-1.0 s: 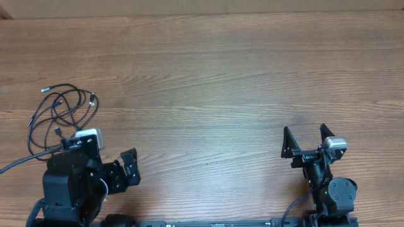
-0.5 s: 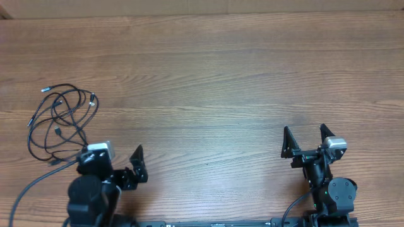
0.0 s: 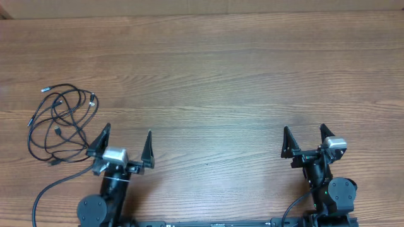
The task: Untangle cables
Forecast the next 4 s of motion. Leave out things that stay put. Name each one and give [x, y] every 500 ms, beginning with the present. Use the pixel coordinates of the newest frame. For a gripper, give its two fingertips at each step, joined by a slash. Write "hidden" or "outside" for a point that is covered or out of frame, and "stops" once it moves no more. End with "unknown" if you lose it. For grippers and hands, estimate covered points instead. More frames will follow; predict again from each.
robot's left gripper: [112, 124]/[149, 131] [114, 121]/[153, 131] [126, 129]/[159, 139] stops

